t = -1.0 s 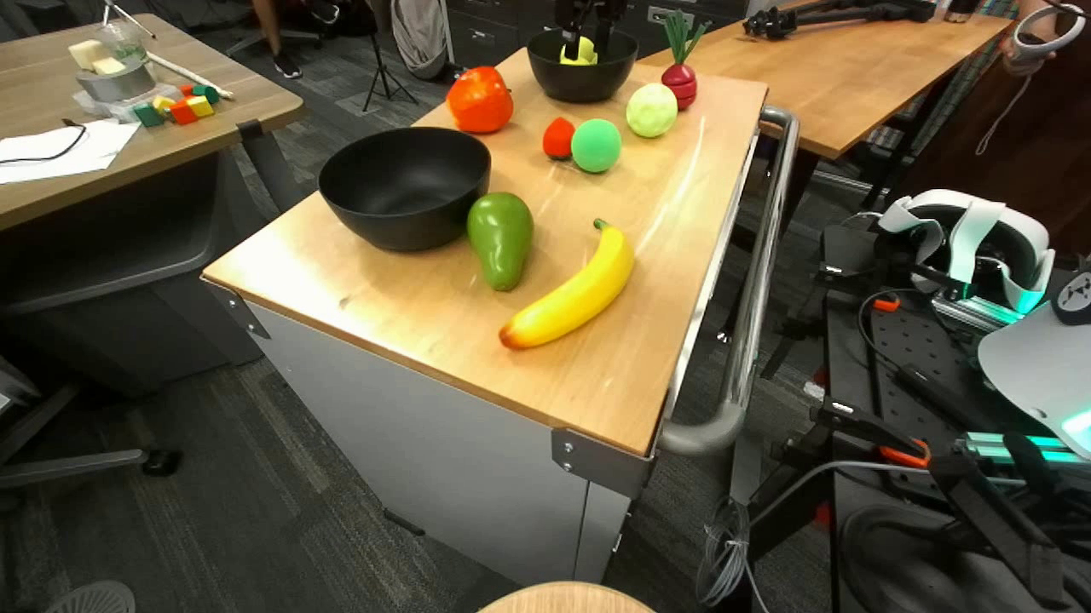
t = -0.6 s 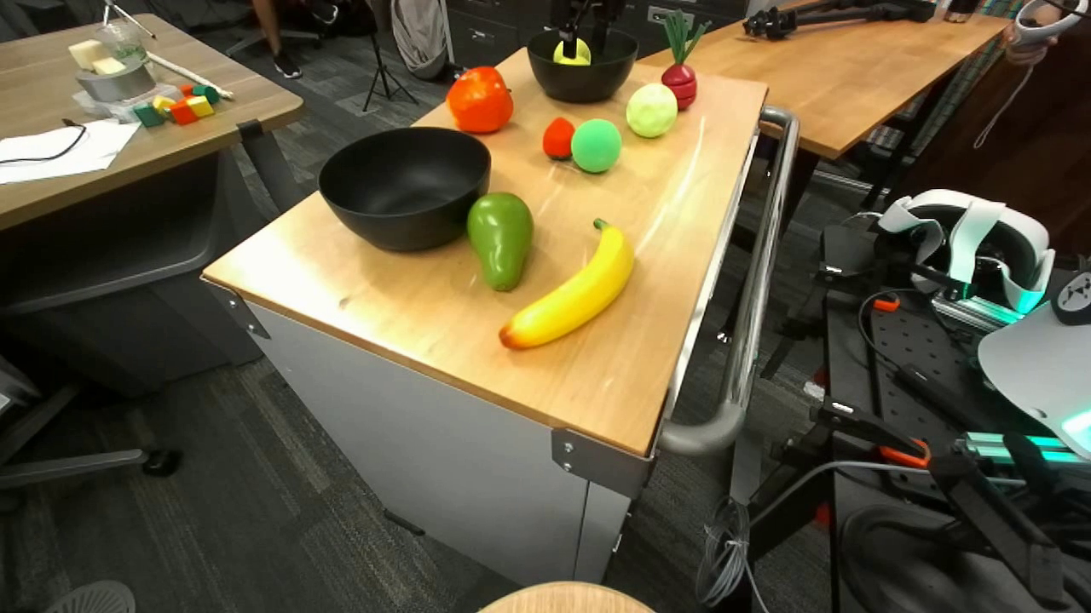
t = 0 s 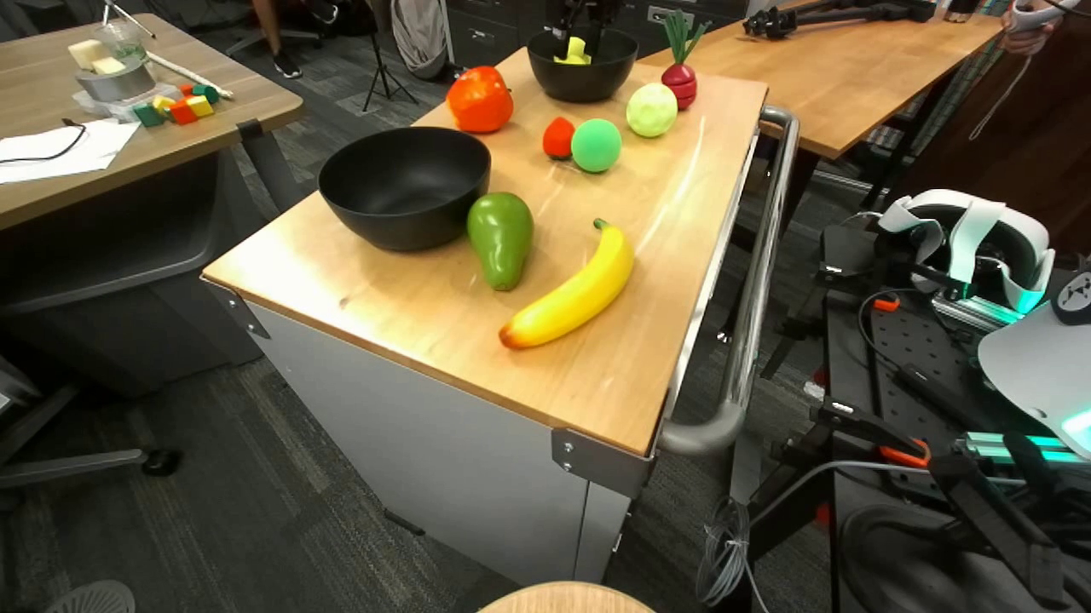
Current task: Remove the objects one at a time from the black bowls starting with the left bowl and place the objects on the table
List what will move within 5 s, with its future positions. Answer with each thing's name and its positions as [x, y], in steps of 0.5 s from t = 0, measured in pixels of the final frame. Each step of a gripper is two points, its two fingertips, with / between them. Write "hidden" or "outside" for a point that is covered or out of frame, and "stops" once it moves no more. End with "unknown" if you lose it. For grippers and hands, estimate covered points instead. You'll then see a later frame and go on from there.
yellow ball: [576, 72] [576, 72] [577, 72] [579, 65] [586, 34] [606, 2] [609, 38] [588, 90] [581, 107] stops
gripper: [589, 57]/[562, 60] [587, 58]/[560, 60] [584, 70]/[560, 73] [580, 72]/[564, 74] [586, 53]/[571, 54] outside [605, 34]/[601, 37] [584, 78]/[581, 87] [587, 11]/[582, 26] outside outside

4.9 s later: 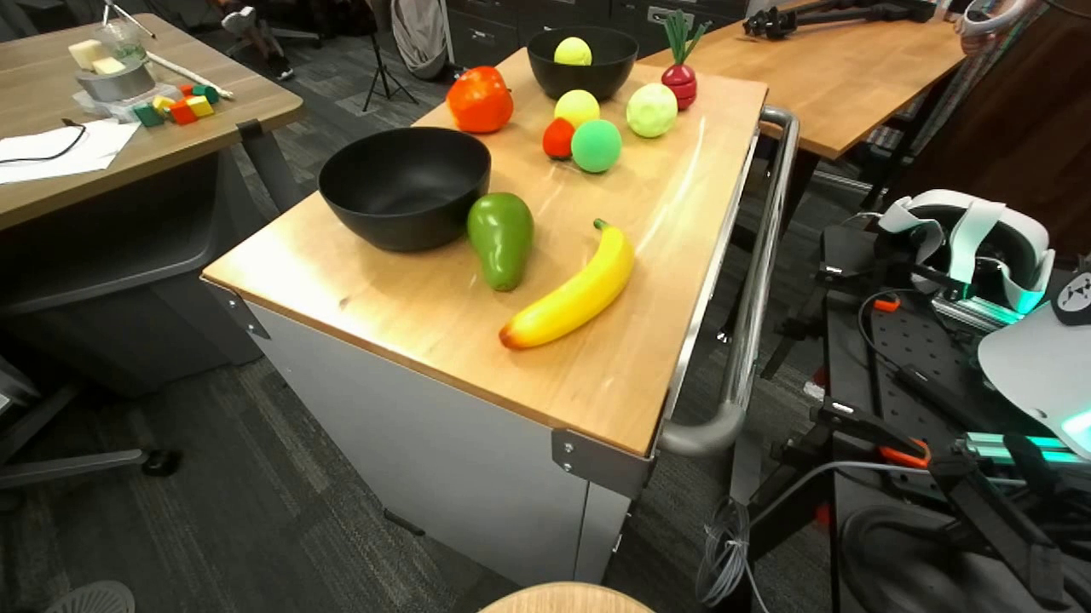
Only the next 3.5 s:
yellow ball: [573, 56] [573, 56] [573, 55] [570, 45] [549, 20] [592, 59] [677, 153] [682, 156]
green ball: [595, 145] [595, 145] [595, 145] [595, 145] [595, 145] [597, 145] [626, 150] [638, 142]
gripper: outside [584, 23]/[547, 19] [589, 52]/[555, 59] [584, 64]/[564, 71] [562, 32]/[545, 39] [600, 68]/[598, 79] [675, 154]/[688, 173] [679, 147]/[705, 182]

